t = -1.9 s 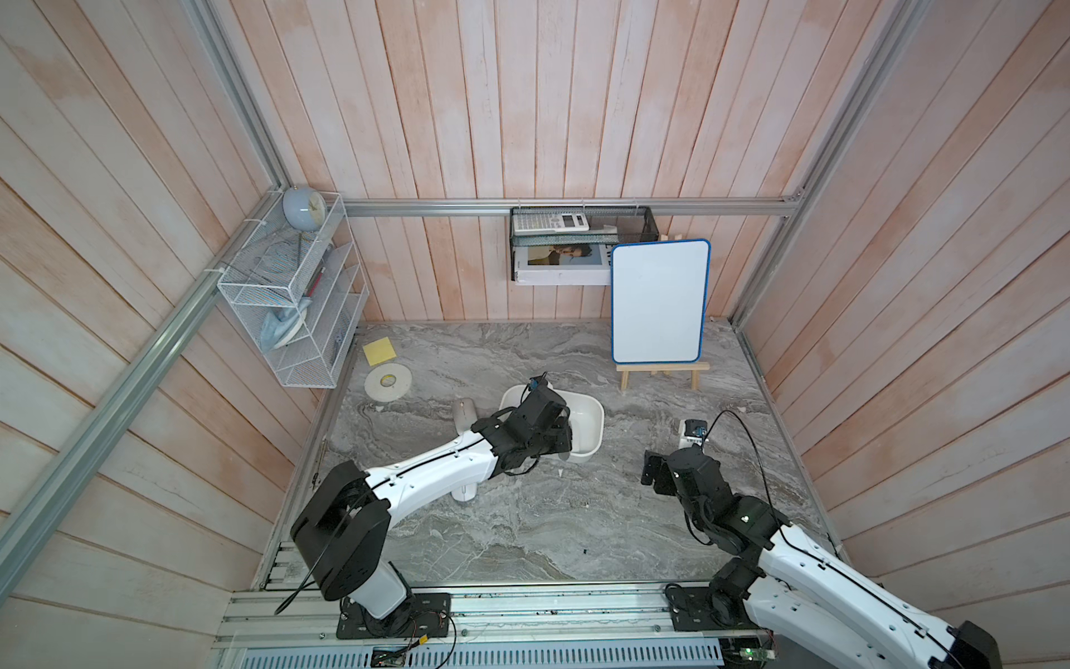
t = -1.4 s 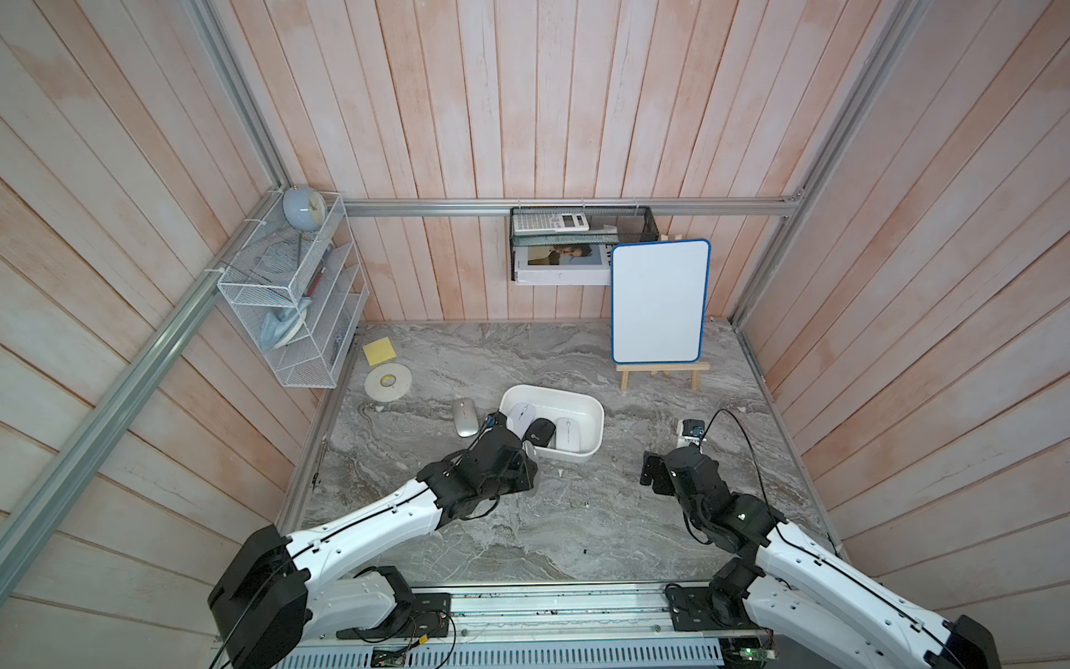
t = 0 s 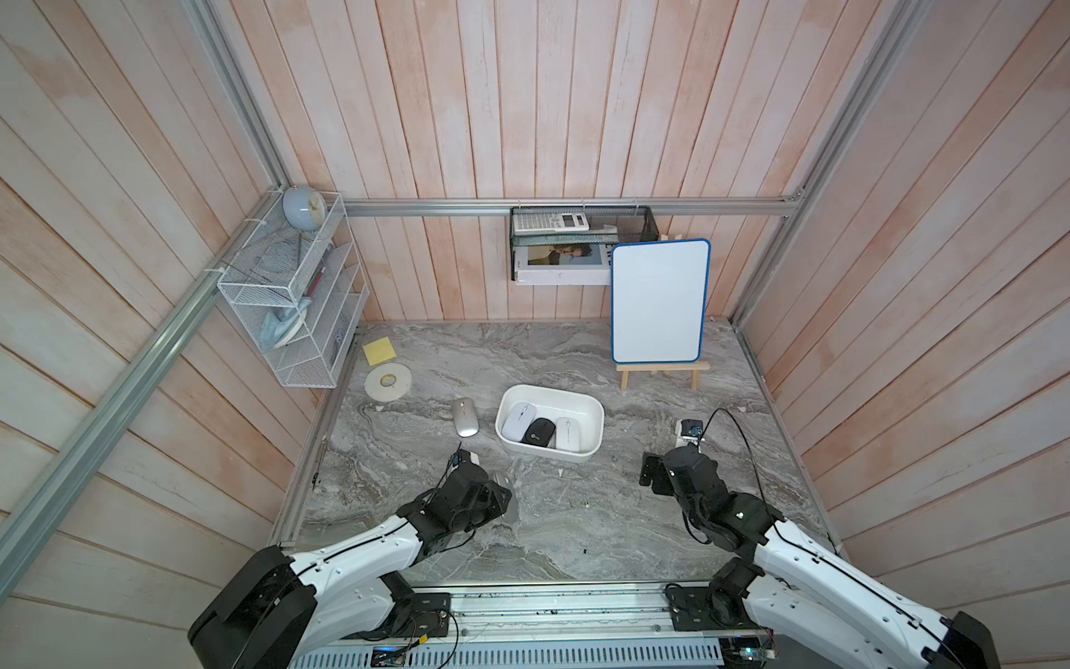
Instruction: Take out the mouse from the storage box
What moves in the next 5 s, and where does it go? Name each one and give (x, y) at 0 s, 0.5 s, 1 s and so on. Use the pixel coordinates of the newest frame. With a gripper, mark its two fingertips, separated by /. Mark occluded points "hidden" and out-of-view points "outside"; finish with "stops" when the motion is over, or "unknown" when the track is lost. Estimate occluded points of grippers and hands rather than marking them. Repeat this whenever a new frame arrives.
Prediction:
robot's left gripper: (501, 500)/(509, 495) (484, 508)/(501, 497) (465, 498)/(492, 485) (437, 469)/(473, 457) (407, 462)/(452, 448) (397, 465)/(442, 448) stops
robot's right gripper: (645, 454)/(688, 459) (644, 456)/(687, 460) (643, 456)/(687, 461) (641, 453)/(684, 458) (605, 436)/(648, 437) (554, 418)/(593, 414) (552, 435)/(587, 429) (557, 438)/(586, 435) (555, 434)/(579, 432) (554, 430)/(578, 428) (549, 421)/(575, 417)

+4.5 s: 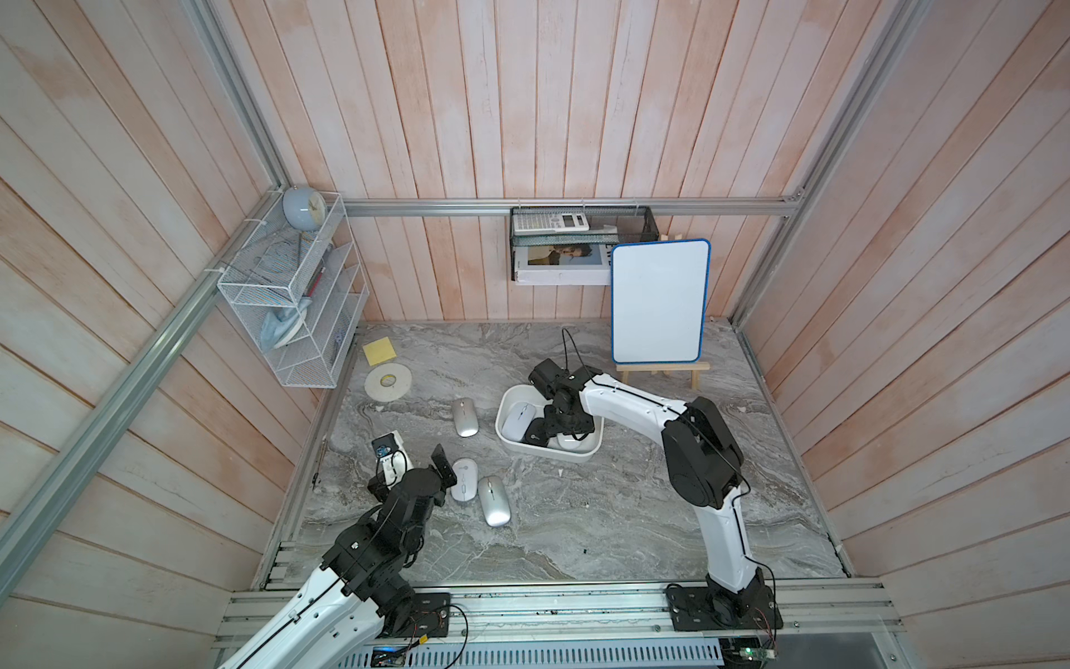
white mouse: (567, 432) (556, 450) (546, 469) (539, 485) (536, 498) stops
robot's left gripper: (396, 465)/(440, 448) (396, 465)/(440, 448) (394, 465)/(438, 447) (389, 467)/(433, 448) (389, 467)/(433, 448) (389, 467)/(433, 448) (390, 466)/(435, 448) (437, 446)/(481, 438) (503, 420)/(544, 422) (527, 426)/(561, 431) (527, 435)/(560, 441)
robot's right gripper: (554, 430)/(578, 428) (549, 421)/(575, 417) (535, 454)/(561, 447) (515, 490)/(541, 482) (519, 502)/(545, 494) (517, 508)/(545, 500) (518, 504)/(552, 493) (566, 451)/(606, 439) (626, 451)/(668, 448) stops

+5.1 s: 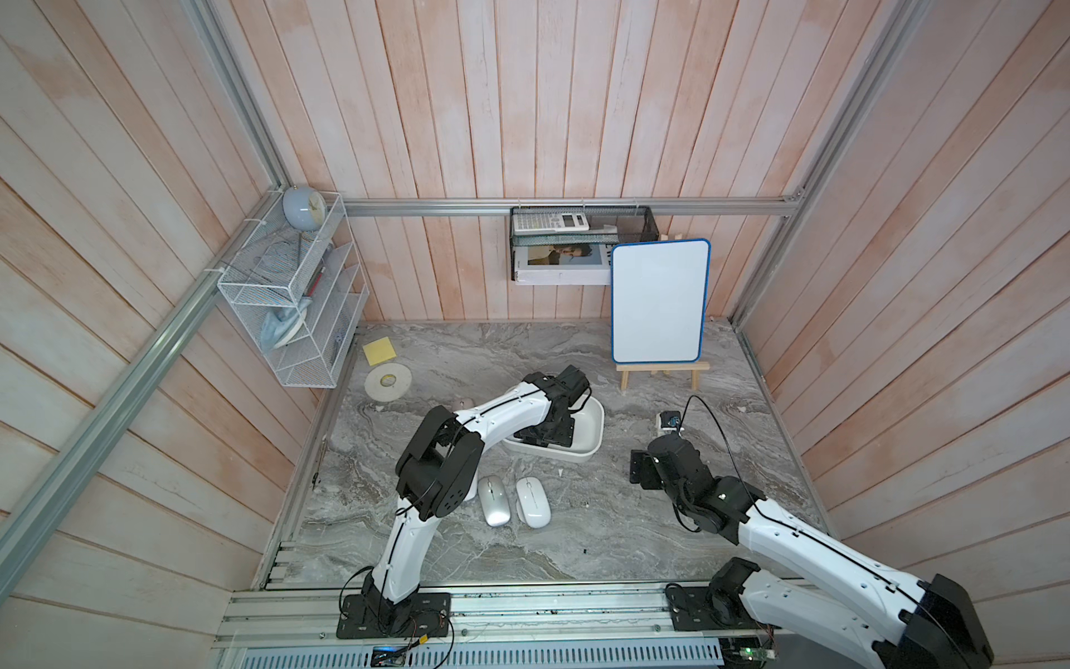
black mouse: (538, 433) (547, 433) (548, 433) (548, 433) (550, 431) (551, 423) (553, 442) (574, 493) (578, 509) stops
robot's left gripper: (528, 434)/(561, 440) (539, 430)/(575, 438) (536, 423)/(572, 440) (539, 426)/(568, 441) (544, 423)/(565, 434) (542, 404)/(566, 412) (541, 429)/(567, 435) (564, 488)/(591, 497) (567, 500)/(593, 509) (558, 490)/(598, 502) (501, 462)/(546, 465)

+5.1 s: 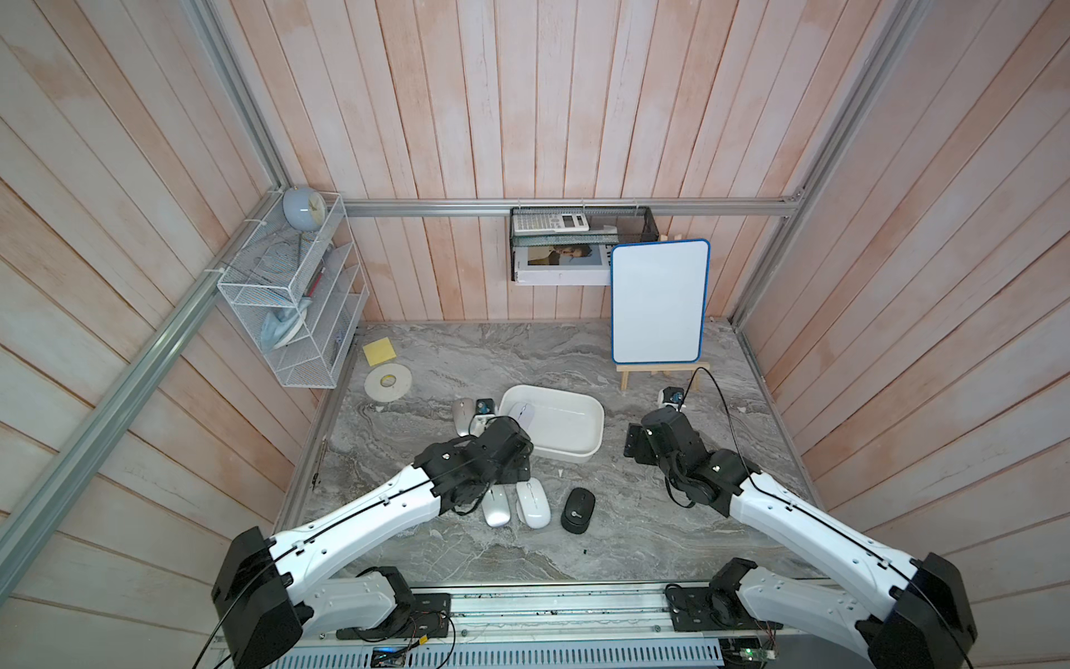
pale lavender mouse: (518, 421) (518, 421) (518, 421) (519, 421) (522, 421) (527, 423) (526, 423) (526, 423) (528, 423) (536, 419) (553, 409)
robot's left gripper: (477, 458)/(522, 456) (404, 480)/(446, 460) (397, 480)/(436, 455) stops
robot's right gripper: (630, 429)/(671, 435) (579, 408)/(618, 411) (524, 410)/(560, 409) (505, 411)/(540, 410) (514, 418)/(548, 418) (516, 416)/(550, 416) (514, 422)/(547, 422) (516, 423)/(548, 424) (525, 427)/(550, 427) (529, 424)/(553, 423) (541, 409)/(567, 408)

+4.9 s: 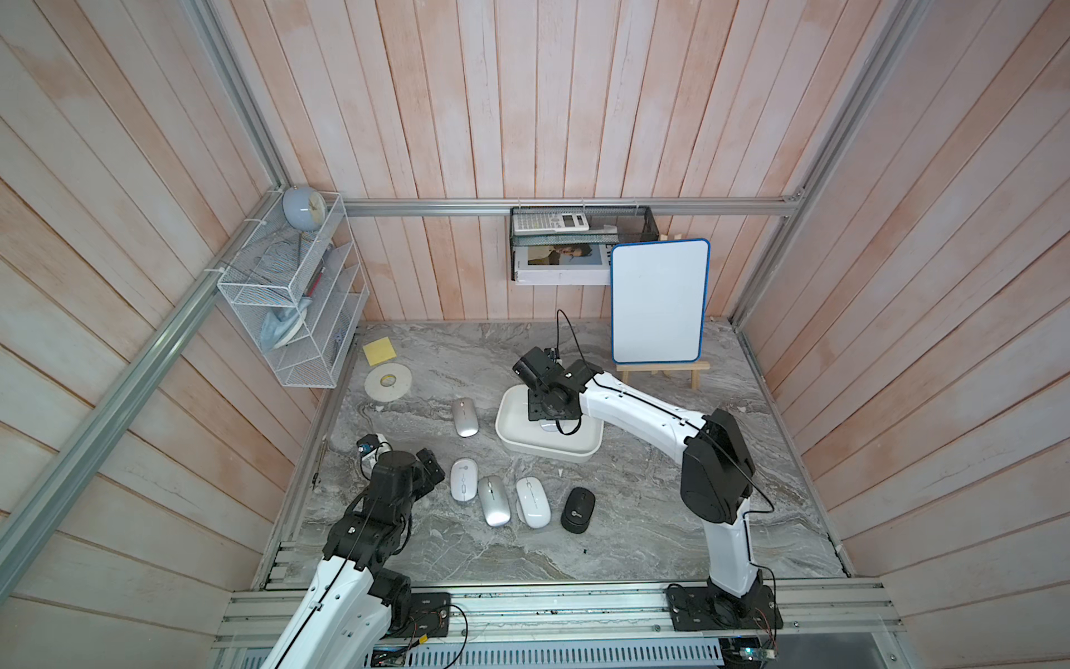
pale lavender mouse: (545, 405) (583, 426) (632, 470) (637, 483) (624, 487) stops
robot's left gripper: (394, 479)/(431, 454) (394, 479)/(431, 454) (394, 479)/(432, 455) (395, 480)/(433, 455) (396, 480)/(434, 455) (396, 480)/(434, 456) (402, 477)/(439, 454) (423, 470)/(463, 454) (400, 421)/(445, 403) (370, 413)/(412, 395) (370, 424)/(410, 409)
robot's right gripper: (536, 408)/(561, 407) (577, 425)/(604, 425) (622, 460)/(650, 463) (627, 475)/(654, 480) (610, 484)/(639, 487) (605, 481)/(642, 484) (622, 461)/(664, 465) (646, 465)/(689, 471) (659, 444)/(705, 449) (677, 417)/(724, 424) (671, 414)/(715, 418)

